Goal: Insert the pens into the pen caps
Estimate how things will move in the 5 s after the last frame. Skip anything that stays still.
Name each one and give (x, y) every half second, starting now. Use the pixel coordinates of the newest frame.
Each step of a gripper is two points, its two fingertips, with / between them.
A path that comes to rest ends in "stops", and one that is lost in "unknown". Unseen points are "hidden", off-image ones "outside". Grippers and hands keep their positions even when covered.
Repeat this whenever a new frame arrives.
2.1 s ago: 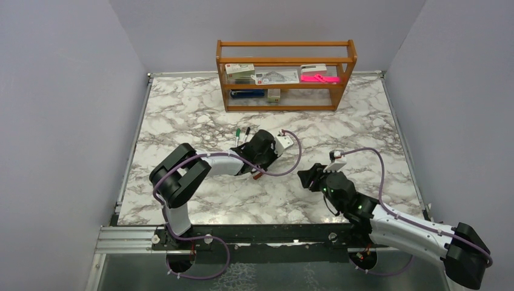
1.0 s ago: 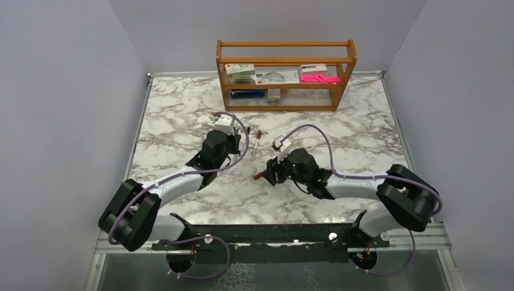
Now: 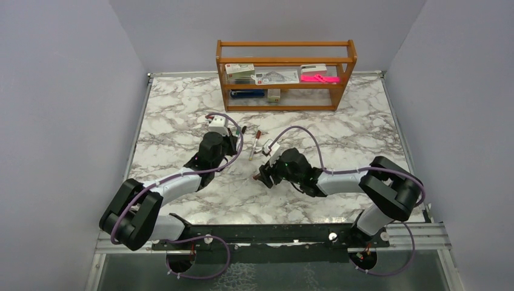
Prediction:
robot's right gripper: (257, 177)/(265, 167) (254, 178)/(262, 166) (255, 181)/(260, 171) (259, 182)/(263, 175) (253, 181)/(260, 167) (253, 182)/(257, 171) (255, 182)/(257, 176) (253, 183)/(257, 172) (252, 181)/(253, 176) (264, 172)/(265, 170) (292, 162)/(294, 161)

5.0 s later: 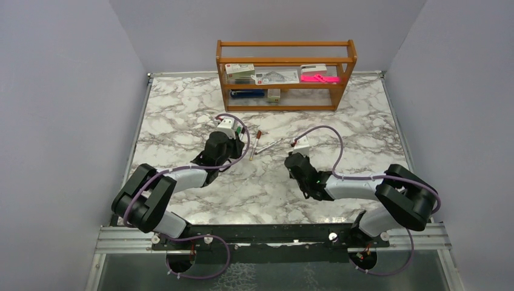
white pen: (269, 146) hidden hidden hidden hidden hidden (285, 146) (290, 149) (294, 158) (293, 163) (293, 163)
robot's left gripper: (243, 143)/(244, 144) (262, 140)/(269, 145) (267, 143)/(274, 150) (266, 146)/(273, 153) (270, 150)/(270, 151) (277, 158)/(277, 158) (283, 151)/(283, 151) (290, 151)/(290, 151) (296, 158)/(296, 158) (296, 159)/(298, 162) (299, 161)/(299, 162)
robot's right gripper: (292, 162)/(294, 161) (297, 165)/(299, 165) (293, 168)/(303, 167) (294, 168)/(302, 167) (293, 167)/(302, 166) (294, 157)/(303, 156) (296, 150)/(307, 151) (296, 150)/(307, 150) (295, 145)/(304, 145) (294, 145)/(296, 145) (290, 147)/(292, 147)

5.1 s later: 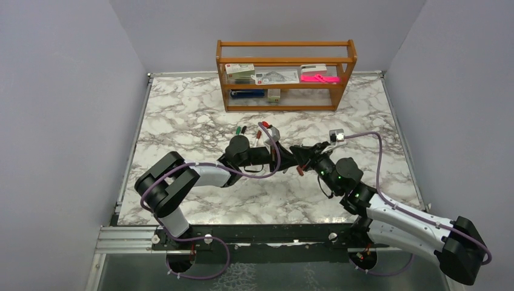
red pen cap: (300, 171) (300, 171) (300, 171) hidden hidden hidden (300, 145) (306, 140) (303, 135) (302, 132) (300, 132)
white pen: (293, 163) (288, 150) (249, 131) (255, 132) (260, 135) (262, 136) (268, 142) (280, 152) (291, 158) stops
robot's left gripper: (299, 160)/(299, 161) (290, 148)/(291, 149) (248, 129)/(250, 129) (255, 132)/(257, 133) (263, 137)/(264, 137) (264, 138)/(265, 139) (269, 143)/(270, 144) (287, 151)/(288, 152) (300, 159)/(300, 160) stops
robot's right gripper: (291, 146)/(293, 146) (295, 145)/(306, 142) (296, 157)/(308, 154) (294, 171)/(306, 168) (294, 172)/(304, 170) (294, 170)/(299, 169) (297, 162)/(298, 161) (308, 139)/(309, 139) (304, 134)/(305, 133) (302, 131)/(303, 130) (299, 132)/(301, 132)

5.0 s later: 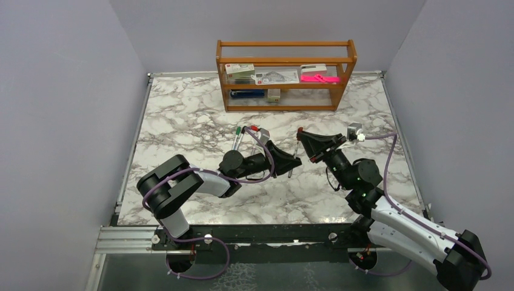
red pen cap: (300, 132) (300, 133) (300, 135) (301, 138) (304, 138) (307, 137) (310, 135) (301, 128) (291, 121) hidden hidden
white pen: (294, 158) (294, 158) (295, 158) (296, 158) (299, 157) (301, 155) (303, 152) (295, 144) (285, 137) hidden hidden
robot's left gripper: (301, 160)/(302, 161) (301, 160)/(302, 161) (301, 160)/(302, 161) (304, 155)/(304, 156) (309, 153)/(309, 154) (310, 152)/(310, 153) (311, 150)/(312, 151) (301, 132)/(302, 133) (278, 135)/(280, 136) (266, 138)/(267, 138) (259, 140)/(262, 141)
robot's right gripper: (299, 132)/(301, 132) (299, 133)/(300, 133) (299, 136)/(300, 135) (299, 140)/(300, 140) (304, 139)/(305, 138) (306, 139)/(307, 138) (309, 138)/(309, 137) (302, 148)/(311, 144) (302, 152)/(309, 149) (300, 154)/(307, 152) (299, 158)/(305, 156)

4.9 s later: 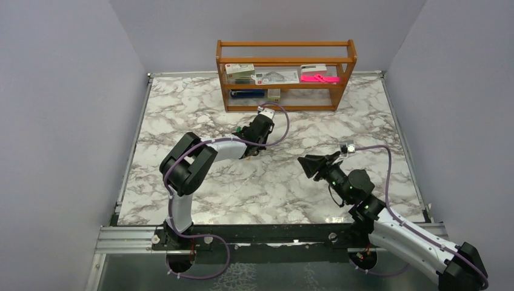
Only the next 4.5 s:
robot's left gripper: (259, 140)/(261, 141) (256, 139)/(264, 142) (261, 131)/(265, 132) (268, 137)/(268, 137) (260, 137)/(260, 137) (254, 135)/(254, 135) (248, 133)/(248, 133) (259, 132)/(265, 134) (264, 126)/(275, 130) (262, 126)/(281, 134)
robot's right gripper: (299, 157)/(306, 155) (298, 158)/(305, 156) (298, 158)/(304, 156) (301, 159)/(306, 157) (301, 159)/(306, 158) (300, 160)/(305, 159) (300, 160)/(304, 159) (299, 161)/(305, 159) (289, 152)/(304, 149) (293, 151)/(309, 148)

